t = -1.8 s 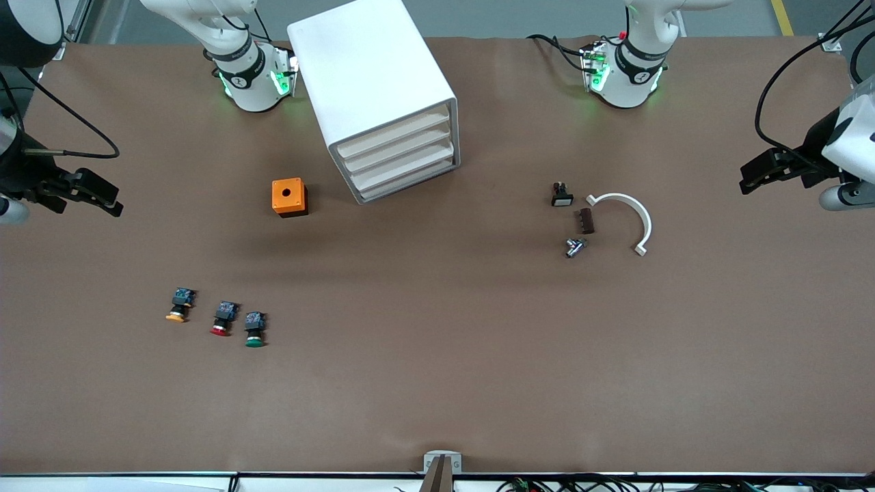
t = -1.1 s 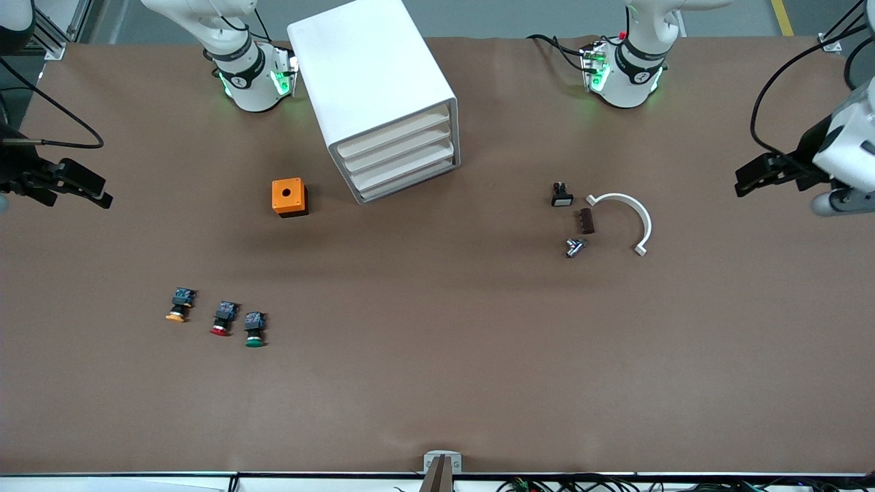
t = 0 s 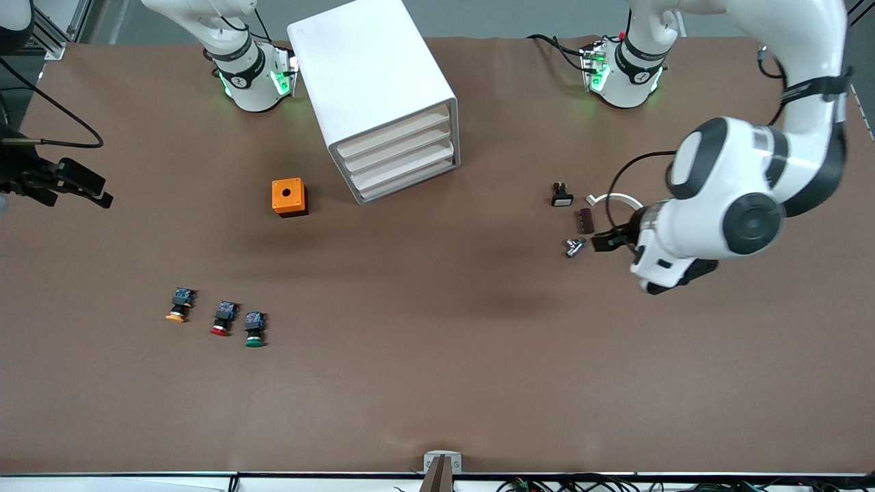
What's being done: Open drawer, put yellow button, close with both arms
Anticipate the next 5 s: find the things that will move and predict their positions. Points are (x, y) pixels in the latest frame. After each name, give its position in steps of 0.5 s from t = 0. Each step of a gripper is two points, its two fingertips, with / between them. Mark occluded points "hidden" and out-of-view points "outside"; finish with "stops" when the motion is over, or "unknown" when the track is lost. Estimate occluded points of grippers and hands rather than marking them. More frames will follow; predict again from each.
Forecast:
white drawer: (375, 85) (375, 85) (375, 85) (375, 85) (375, 85) (375, 85) (375, 85) (375, 85) (375, 85) (375, 85) (384, 112)
robot's left gripper: (598, 238)/(638, 221) (540, 238)/(572, 212) (514, 231)/(534, 195) (502, 225)/(510, 185) (485, 216)/(484, 177) (465, 204)/(461, 171) (443, 186)/(437, 156) (419, 165)/(415, 144) (405, 149)/(400, 129) (398, 134)/(396, 126) (409, 156)/(408, 152)
robot's right gripper: (57, 201)/(108, 203) (57, 201)/(108, 203) (58, 201)/(108, 203) (58, 203)/(109, 204) (56, 207)/(107, 209) (57, 208)/(108, 209) (58, 210)/(109, 211) (74, 240)/(123, 242) (95, 276)/(138, 281) (130, 296)/(165, 301) (156, 298)/(190, 301)

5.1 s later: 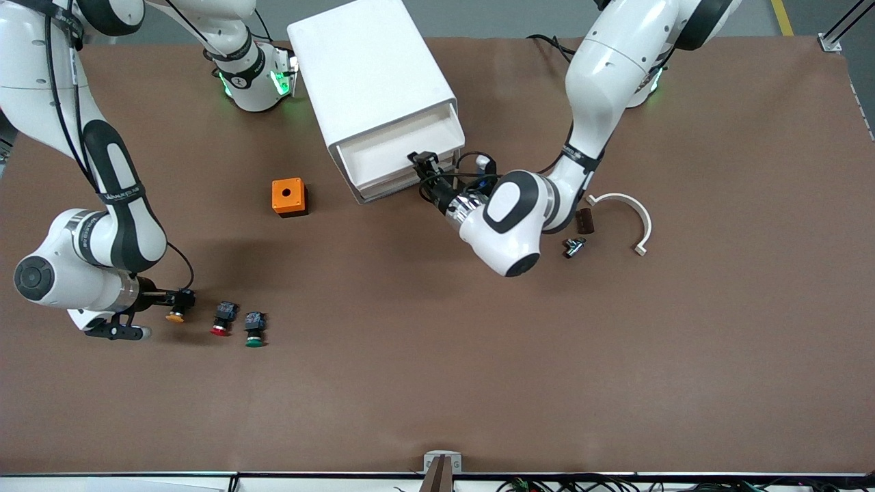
yellow push button: (179, 305) (179, 305) (179, 305) (173, 305) (218, 273) (294, 225) (359, 189) (401, 174) stops
white drawer: (386, 115) (391, 132) stops
robot's left gripper: (411, 160)/(410, 155) (419, 180)/(418, 176) (421, 199)/(417, 184) (459, 253)/(453, 220) (527, 293)/(524, 250) (583, 298)/(583, 250) (606, 298)/(612, 250) (624, 281)/(644, 239) (628, 270)/(663, 238) (570, 250)/(613, 226) (510, 236)/(555, 220)
robot's right gripper: (156, 298)/(190, 301) (167, 299)/(193, 301) (176, 300)/(191, 301) (169, 301)/(185, 301) (208, 265)/(226, 269) (305, 213)/(320, 223) (368, 173)/(379, 187) (402, 164)/(410, 178) (399, 159)/(411, 186) (353, 184)/(377, 217) (253, 213)/(288, 239)

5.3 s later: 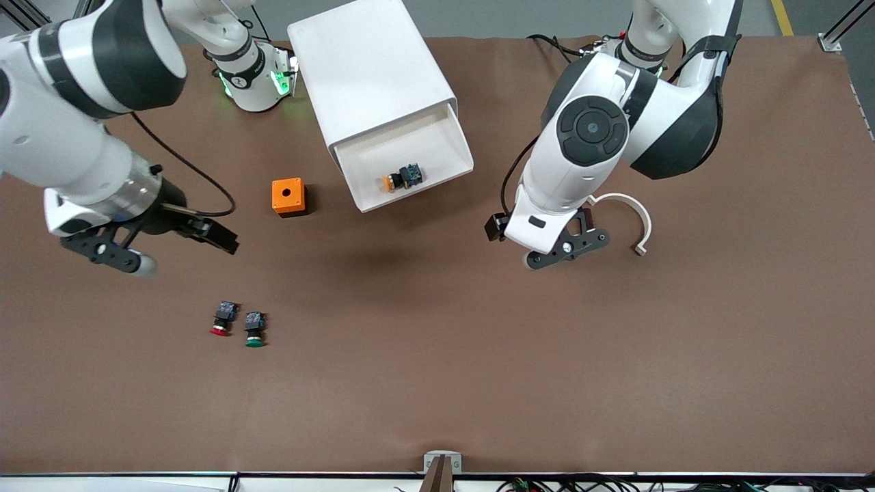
yellow push button: (402, 178) (402, 178) (402, 178) (402, 178) (402, 178) (401, 174) (399, 171) (392, 154) (384, 137) stops
white drawer: (394, 138) (394, 138) (394, 138) (394, 138) (394, 138) (392, 134) (391, 130) (384, 109) (376, 89) stops
robot's left gripper: (501, 236)/(546, 221) (477, 237)/(521, 224) (478, 241)/(521, 228) (476, 243)/(520, 231) (450, 233)/(492, 224) (430, 214)/(470, 208) (409, 193)/(448, 186) (397, 165)/(435, 158) (388, 150)/(426, 142) (396, 165)/(434, 155) (461, 232)/(499, 215)
robot's right gripper: (191, 232)/(233, 248) (104, 240)/(153, 246) (55, 226)/(109, 232) (59, 218)/(112, 224) (61, 214)/(115, 218) (62, 214)/(116, 218) (65, 214)/(120, 218) (73, 211)/(129, 213) stops

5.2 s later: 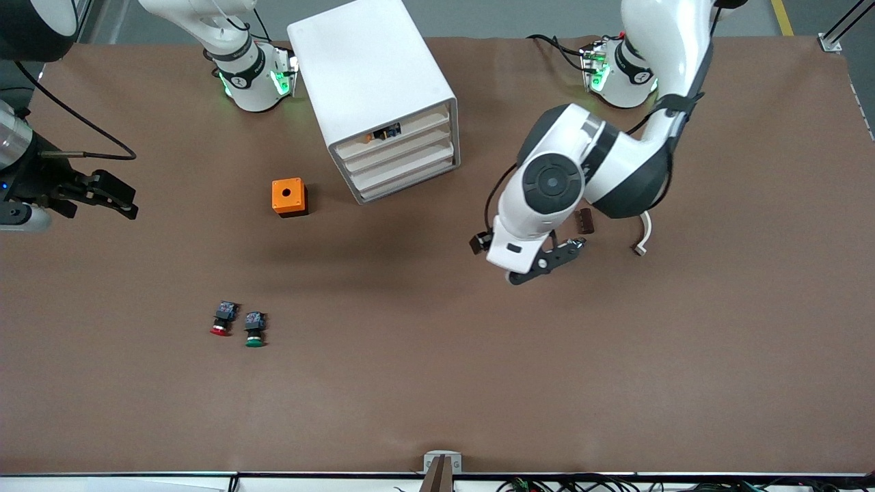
robot's left gripper: (486, 246)/(526, 228) (560, 264)/(603, 241) (660, 252)/(706, 227) (677, 246)/(724, 222) (697, 214)/(751, 196) (725, 181)/(785, 171) (732, 148)/(789, 143) (713, 144)/(770, 141) (708, 145)/(766, 143) (714, 147)/(772, 144) (718, 147)/(777, 144)
robot's right gripper: (77, 213)/(133, 214) (76, 213)/(132, 214) (71, 213)/(127, 215) (62, 213)/(119, 214) (53, 208)/(109, 210) stops

